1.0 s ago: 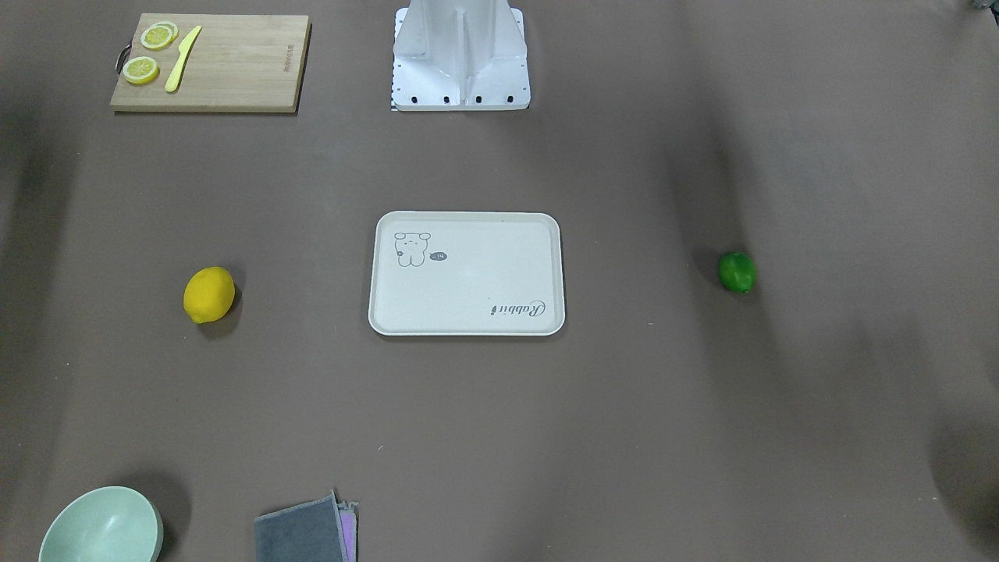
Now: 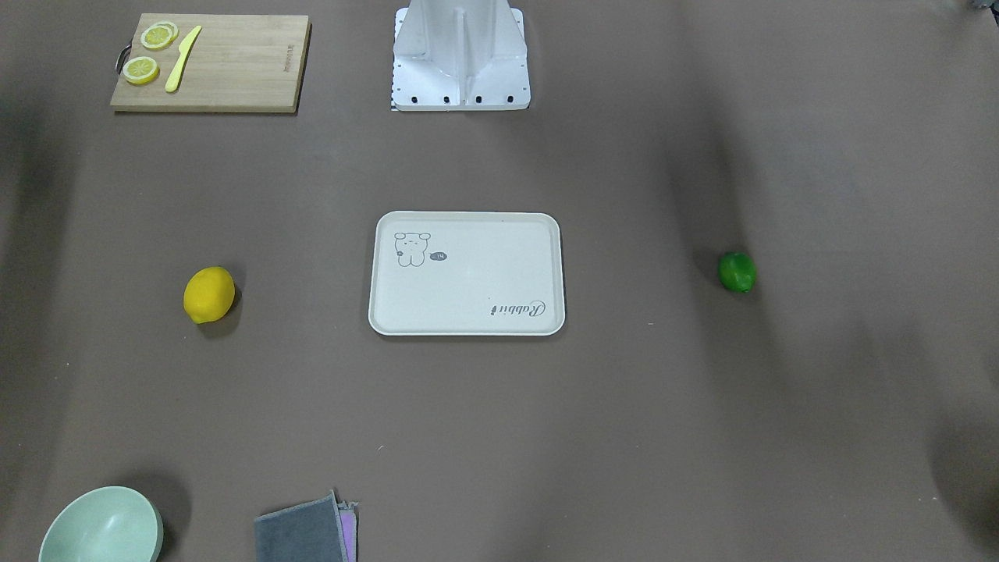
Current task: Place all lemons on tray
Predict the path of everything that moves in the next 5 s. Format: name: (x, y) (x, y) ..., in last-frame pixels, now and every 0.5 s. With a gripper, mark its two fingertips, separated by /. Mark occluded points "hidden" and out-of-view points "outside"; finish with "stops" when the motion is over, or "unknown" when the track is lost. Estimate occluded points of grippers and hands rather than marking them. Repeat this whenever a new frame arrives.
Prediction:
yellow lemon: (209, 293) (209, 293) (209, 293) (209, 293) (209, 293) (209, 293) (209, 293) (210, 294) (211, 296) (212, 298) (286, 290)
green lime: (737, 272) (737, 272) (737, 272) (737, 272) (737, 272) (737, 272) (737, 272) (735, 272) (730, 273) (724, 273) (650, 265)
robot's left gripper: outside outside outside outside/(944, 267) (894, 281)/(834, 284) (805, 265)/(751, 267) (776, 261)/(725, 262) (757, 262)/(709, 261) (739, 260)/(709, 259) (726, 262)/(701, 260) (647, 249)/(621, 241)
robot's right gripper: outside outside (0, 262)/outside (119, 289)/(52, 289) (202, 291)/(139, 292) (223, 295)/(162, 299) (230, 291)/(171, 295) (224, 293)/(167, 300) (224, 296)/(185, 301) (225, 300)/(185, 306) (301, 301)/(259, 305)

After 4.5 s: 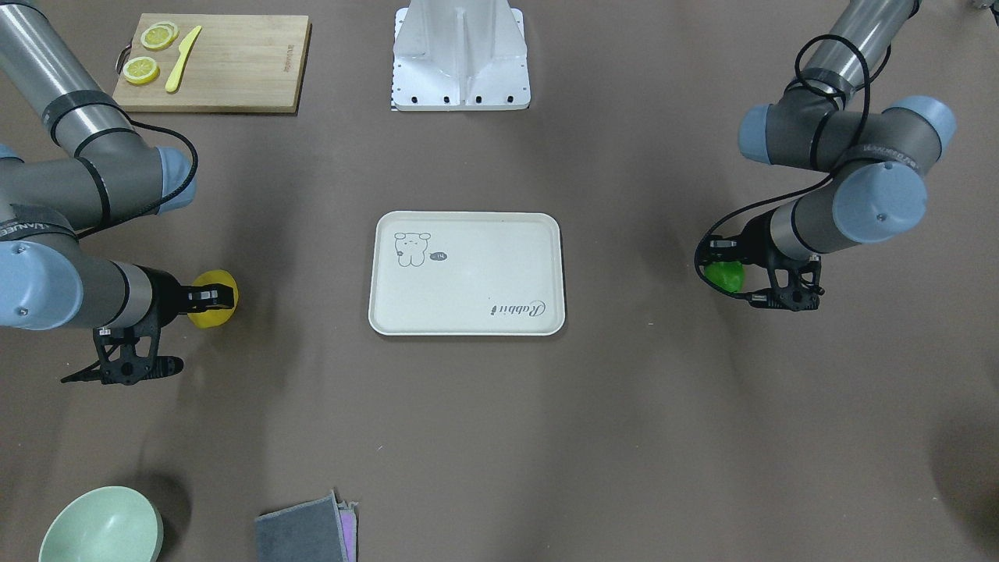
yellow lemon: (212, 298) (290, 289) (367, 280) (399, 279) (391, 285) (392, 291) (394, 296) stops
green lime: (724, 273) (646, 264) (569, 255) (530, 257) (526, 269) stops
robot's left gripper: (724, 262)/(699, 260) (642, 248)/(616, 239) (547, 241)/(522, 230) (543, 256)/(518, 246) (554, 264)/(516, 249) (619, 297)/(567, 283) (757, 332)/(700, 328) (952, 322)/(884, 316) outside/(984, 236) outside outside
robot's right gripper: (226, 301)/(187, 307) (306, 300)/(265, 304) (406, 277)/(367, 280) (413, 278)/(376, 285) (404, 282)/(366, 292) (378, 305)/(320, 316) (267, 313)/(210, 329) (150, 249)/(95, 273) (7, 257)/outside outside outside

